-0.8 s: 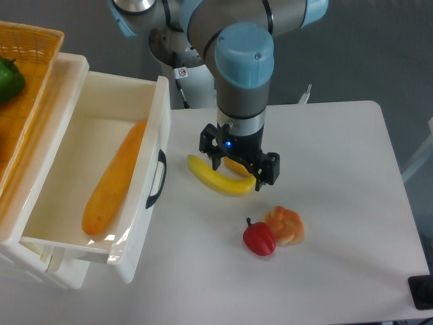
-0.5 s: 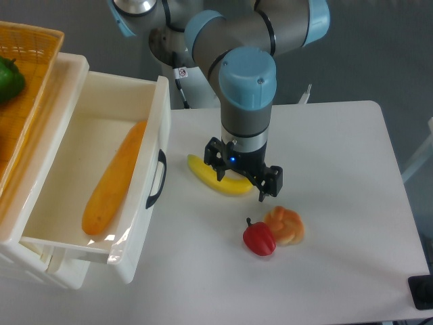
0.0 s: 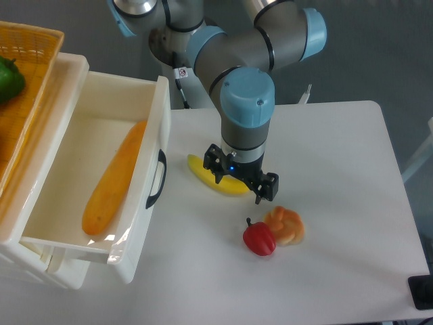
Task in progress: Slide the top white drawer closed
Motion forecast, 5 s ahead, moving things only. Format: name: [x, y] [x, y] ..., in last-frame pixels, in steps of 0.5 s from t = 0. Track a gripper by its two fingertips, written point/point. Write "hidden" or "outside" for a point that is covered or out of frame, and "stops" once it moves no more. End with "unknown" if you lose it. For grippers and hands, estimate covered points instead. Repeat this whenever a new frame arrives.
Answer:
white drawer with black handle: [97, 173] [97, 173] [97, 173] [97, 173] [97, 173] [93, 174] [90, 174] [82, 174] [71, 173] [58, 170] [47, 169]
long orange bread loaf: [116, 177] [116, 177] [116, 177] [116, 177] [116, 177] [112, 177] [108, 177] [100, 177] [88, 176] [75, 174] [64, 173]
gripper: [257, 199]/[220, 180] [252, 199]/[216, 182] [238, 205]/[201, 192] [224, 210]/[187, 198] [221, 208]/[184, 197] [216, 208]/[179, 196] [211, 208]/[174, 195] [201, 206]/[164, 192] [190, 206]/[154, 191] [175, 205]/[138, 189] [162, 205]/[126, 187]

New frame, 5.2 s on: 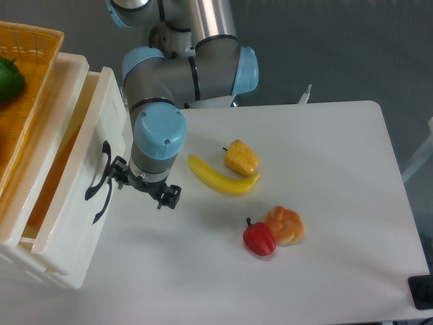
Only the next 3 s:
white drawer with black handle: [43, 169] [32, 168] stops
gripper: [158, 204]/[122, 186] [149, 203]/[113, 185] [147, 203]/[111, 184] [145, 204]/[109, 185] [149, 205]/[113, 186] [203, 209]/[166, 191] [270, 213]/[235, 189]

